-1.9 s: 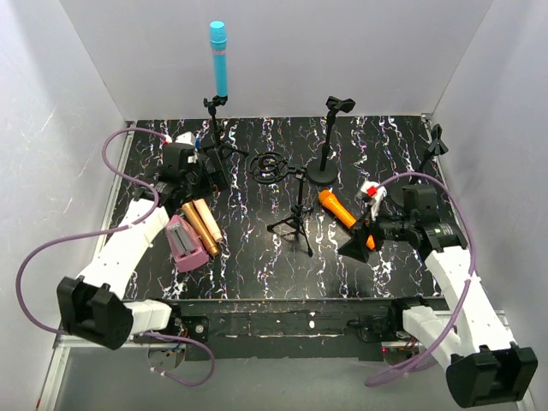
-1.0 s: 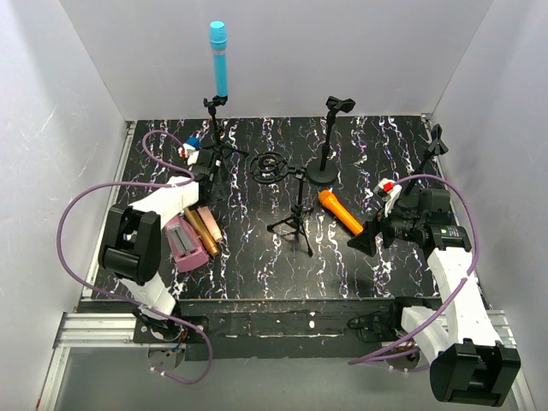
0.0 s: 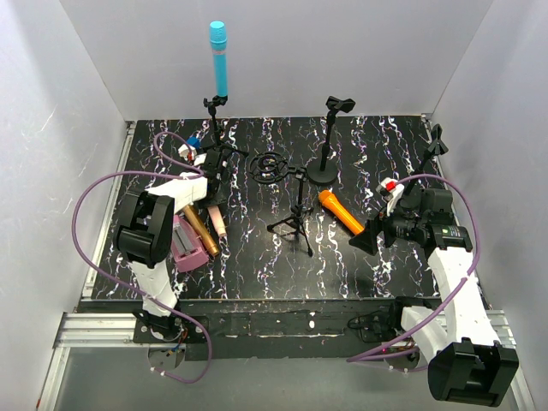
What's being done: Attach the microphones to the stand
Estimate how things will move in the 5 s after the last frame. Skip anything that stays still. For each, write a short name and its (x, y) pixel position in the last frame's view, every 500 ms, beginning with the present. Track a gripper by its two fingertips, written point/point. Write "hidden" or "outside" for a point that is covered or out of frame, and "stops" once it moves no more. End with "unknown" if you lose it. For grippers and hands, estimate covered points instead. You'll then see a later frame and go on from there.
peach microphone: (214, 212) (215, 200) (218, 167) (256, 139) (358, 146) (367, 145) (374, 143) (371, 159) (369, 167) (358, 165) (291, 127)
robot's left gripper: (209, 206)/(216, 204) (211, 192)/(219, 189) (216, 172)/(224, 172) (242, 128)/(248, 133) (359, 147)/(365, 154) (375, 141)/(383, 149) (376, 140)/(390, 150) (348, 127)/(372, 145) (371, 156)/(386, 170) (376, 162)/(381, 168) (288, 115)/(297, 123)
robot's right gripper: (349, 241)/(364, 225) (350, 240)/(365, 225) (351, 240)/(366, 225) (357, 222)/(367, 196) (354, 203)/(360, 177) (351, 184)/(359, 171) (351, 189)/(352, 181) (352, 210)/(352, 200) (352, 214)/(351, 204) (351, 220)/(351, 200) (348, 235)/(356, 213)

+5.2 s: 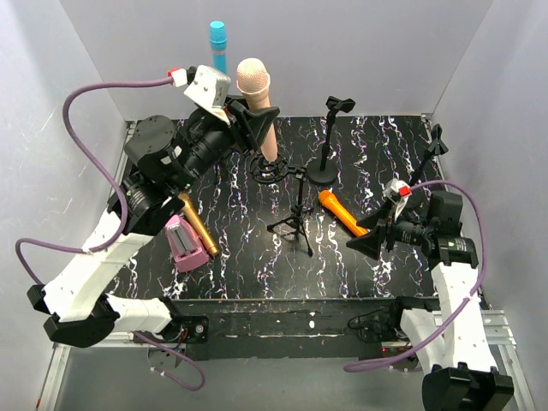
peach microphone: (260, 109) (257, 111) (258, 123) (256, 141) (265, 176) (265, 177) (265, 178) (265, 178) (265, 178) (265, 178) (257, 164)
robot's left gripper: (267, 101)/(278, 108) (260, 103)/(270, 107) (260, 116)/(269, 119) (261, 137)/(269, 140) (251, 143)/(278, 151) (225, 146)/(255, 152) (203, 172)/(234, 176) (219, 204)/(245, 214) (228, 216)/(249, 234) (227, 214)/(248, 231) (226, 212)/(248, 229)
robot's right gripper: (347, 242)/(356, 224) (349, 244)/(360, 224) (350, 243)/(361, 223) (350, 243)/(361, 223) (350, 243)/(362, 223) (350, 243)/(362, 223) (351, 241)/(363, 222) (349, 249)/(355, 229) (319, 216)/(320, 191) (296, 199)/(297, 181) (283, 178)/(283, 176)

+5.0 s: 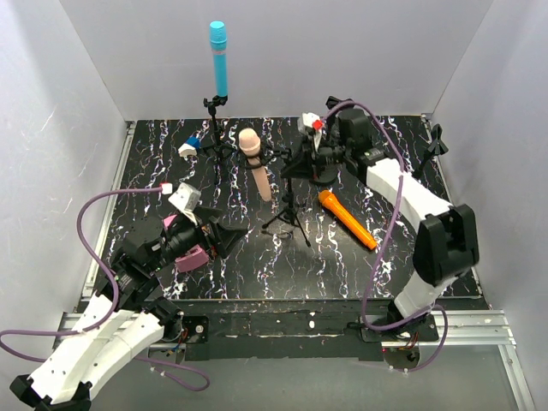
peach microphone: (256, 163) (252, 95) (261, 101) (265, 102) stops
black tripod stand with ring mount: (278, 193) (270, 125) (277, 132) (280, 134) stops
black round-base stand: (418, 170) (418, 170) (418, 170) (418, 170) (418, 170) (418, 170) (418, 170) (418, 170) (418, 169) (410, 172) (370, 192)
robot's left gripper: (226, 212)/(248, 229) (224, 209)/(247, 225) (223, 208)/(246, 225) (219, 209)/(242, 226) (219, 210)/(242, 226) (222, 206)/(247, 218) stops
robot's right gripper: (281, 173)/(281, 171) (271, 111)/(272, 109) (278, 119)/(279, 117) (278, 128)/(284, 119) (280, 136)/(293, 119) (318, 175)/(329, 148) (388, 198)/(415, 194) (407, 188)/(437, 190) (411, 169)/(429, 168) (421, 155)/(422, 155) (410, 128)/(412, 127)

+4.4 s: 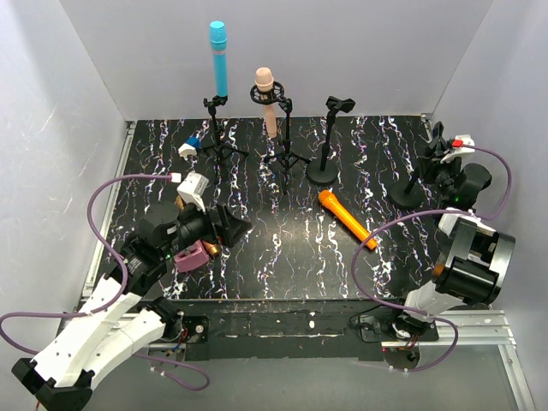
black round-base stand: (419, 168) (379, 188) (339, 209) (311, 221) (312, 228) stops
orange microphone: (347, 219) (347, 219) (347, 219) (347, 219) (347, 219) (347, 219) (347, 219) (347, 219) (347, 219) (349, 216) (358, 194)
robot's left gripper: (228, 215)/(251, 224) (226, 214)/(250, 222) (228, 212)/(251, 221) (228, 213)/(250, 221) (230, 213)/(252, 220) (229, 214)/(250, 222) (230, 216)/(251, 223) (227, 215)/(249, 221) (228, 216)/(250, 222) (234, 211)/(254, 215) (254, 189)/(268, 193)
robot's right gripper: (420, 157)/(423, 156) (416, 139)/(418, 138) (325, 190)/(325, 188) (300, 210)/(300, 208) (304, 229)/(305, 210) (326, 233)/(330, 211) (348, 223)/(365, 209) (353, 233)/(371, 225) (352, 239)/(366, 231) (355, 238)/(363, 234) (370, 220)/(378, 215)

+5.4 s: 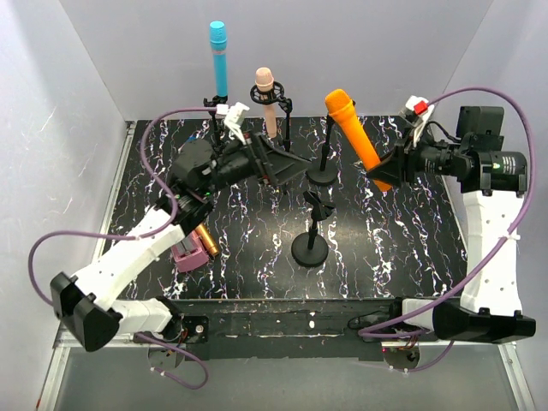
black round-base stand: (313, 229) (313, 229) (313, 229) (313, 229) (313, 229) (313, 229) (313, 229) (313, 229) (313, 231) (302, 228) (293, 220)
orange microphone: (358, 139) (343, 147) (326, 156) (297, 164) (246, 185) (245, 216) (246, 219) (248, 219) stops
robot's left gripper: (300, 160)/(311, 166) (338, 154)/(353, 166) (339, 142)/(349, 149) (335, 149)/(340, 154) (265, 175)/(270, 186) (259, 208)/(264, 216) (258, 209)/(263, 217) (262, 211)/(267, 218) stops
robot's right gripper: (366, 173)/(372, 165) (352, 182)/(353, 175) (344, 192)/(344, 185) (341, 201)/(344, 184) (340, 230)/(343, 203) (324, 225)/(326, 200) (318, 227)/(319, 204) (315, 240)/(316, 220) (308, 226)/(307, 219) (295, 220)/(294, 217) (286, 213)/(284, 209)

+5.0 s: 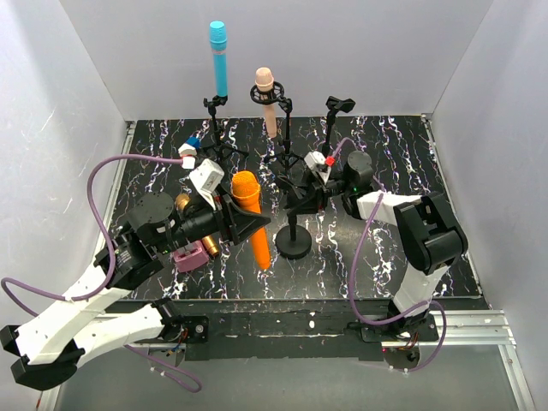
orange microphone: (252, 218) (249, 219) (242, 221) (238, 222) (239, 223) (239, 224) (240, 225) (241, 225) (244, 216) (264, 188) (266, 176)
robot's left gripper: (264, 210)/(270, 217) (262, 211)/(267, 218) (255, 211)/(260, 219) (252, 213)/(257, 220) (254, 213)/(259, 221) (253, 214)/(258, 222) (254, 216)/(259, 223) (255, 216)/(260, 223) (257, 210)/(262, 218) (272, 176)/(280, 183) (271, 167)/(280, 174)
robot's right gripper: (287, 214)/(284, 208) (305, 223)/(296, 203) (336, 207)/(333, 189) (328, 183)/(339, 166) (312, 208)/(325, 187) (298, 206)/(311, 186) (293, 212)/(303, 193) (295, 208)/(301, 194) (297, 207)/(301, 198) (297, 208)/(301, 197) (294, 214)/(302, 193)

